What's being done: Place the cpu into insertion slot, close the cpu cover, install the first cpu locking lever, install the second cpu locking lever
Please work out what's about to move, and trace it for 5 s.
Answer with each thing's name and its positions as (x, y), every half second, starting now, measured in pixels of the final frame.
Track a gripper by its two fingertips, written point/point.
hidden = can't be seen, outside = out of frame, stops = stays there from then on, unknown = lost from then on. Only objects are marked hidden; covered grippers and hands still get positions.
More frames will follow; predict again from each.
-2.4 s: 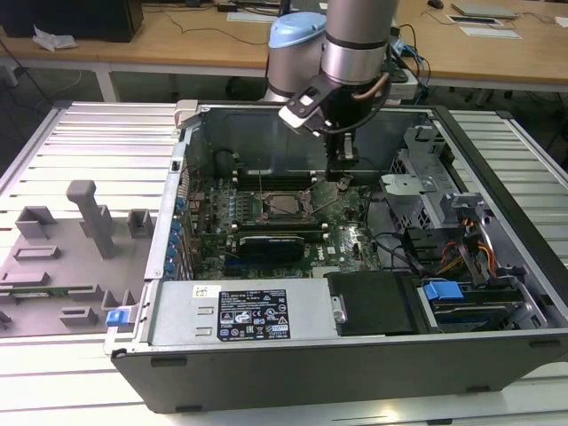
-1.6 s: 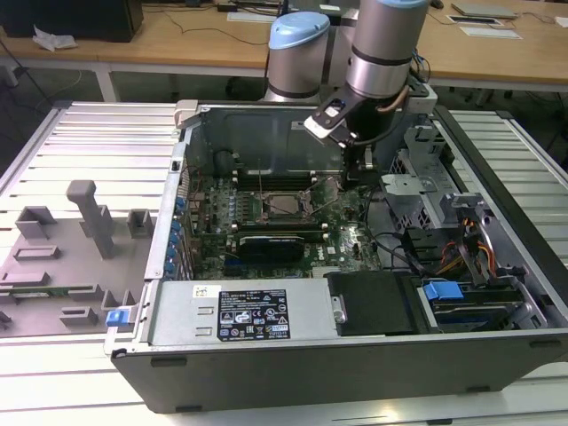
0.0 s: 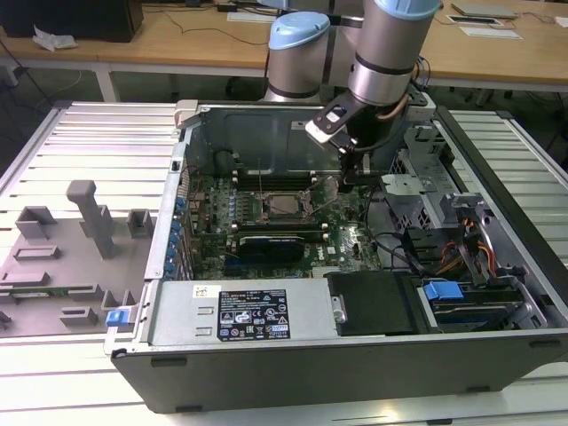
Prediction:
metal cpu cover: (323, 194) (319, 192) (317, 191) (314, 190) (308, 189) (302, 193) (296, 197) (290, 202) (285, 205) stops
gripper: (344, 191)/(344, 191) (337, 190)/(337, 190) (336, 190)/(336, 190) (329, 188)/(329, 188) (322, 185)/(322, 185) (317, 183)/(317, 183) (310, 181)/(310, 181) (309, 181)/(309, 181) (308, 182)/(308, 182) (305, 186)/(305, 185) (300, 188)/(300, 188)

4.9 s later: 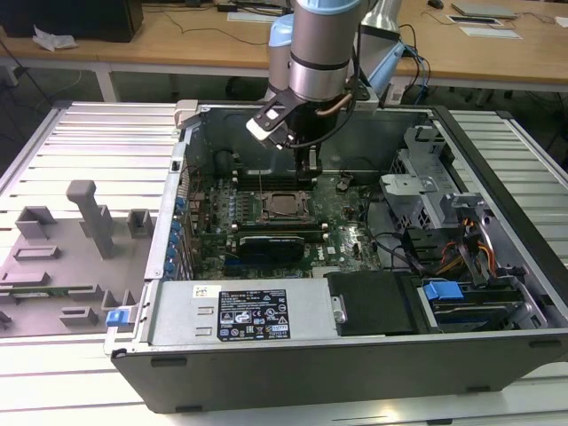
gripper: (301, 188)/(301, 187) (296, 190)/(296, 190) (293, 192)/(293, 191) (293, 192)/(293, 192) stops

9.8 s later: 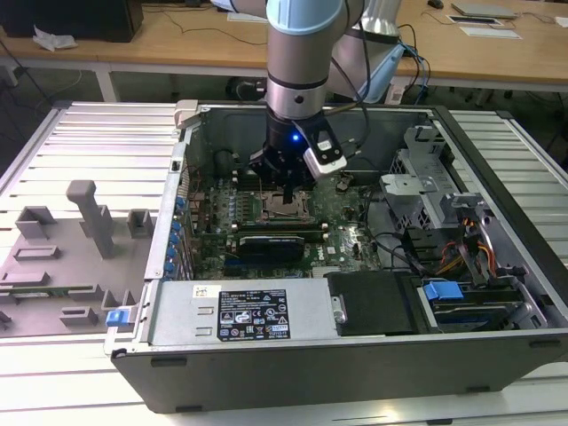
gripper: (287, 201)/(287, 201) (284, 201)/(284, 201) (278, 202)/(278, 202) (274, 203)/(274, 203) stops

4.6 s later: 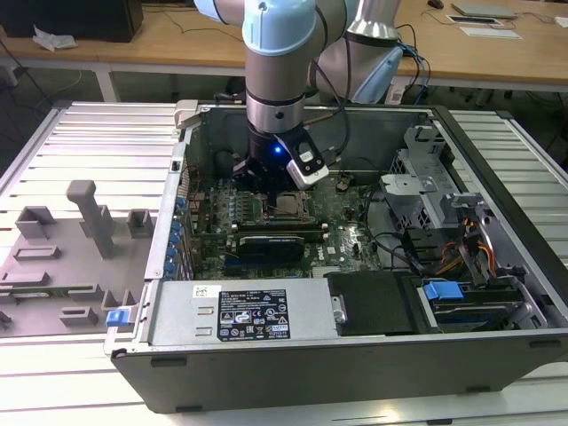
gripper: (272, 206)/(272, 206) (272, 205)/(272, 205) (273, 200)/(272, 200) (273, 199)/(273, 199) (277, 199)/(276, 199) (283, 199)/(283, 199) (288, 199)/(288, 199) (288, 197)/(288, 197) (289, 190)/(289, 190) stops

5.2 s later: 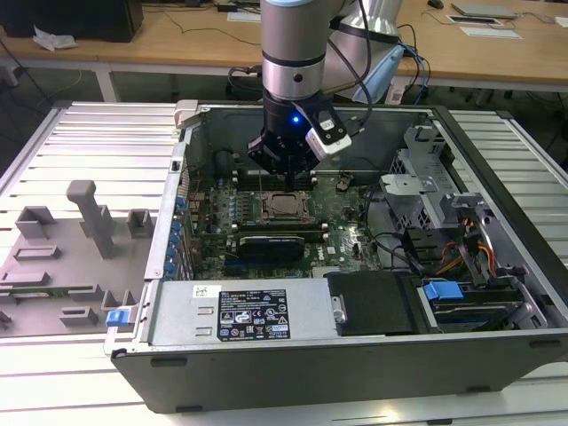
gripper: (289, 190)/(289, 190) (289, 190)/(289, 190) (289, 190)/(289, 190) (285, 189)/(285, 189) (272, 189)/(272, 189) (266, 189)/(265, 189) (260, 189)/(260, 189) (253, 188)/(253, 188) (252, 185)/(252, 185) (252, 183)/(252, 183) (253, 180)/(252, 180)

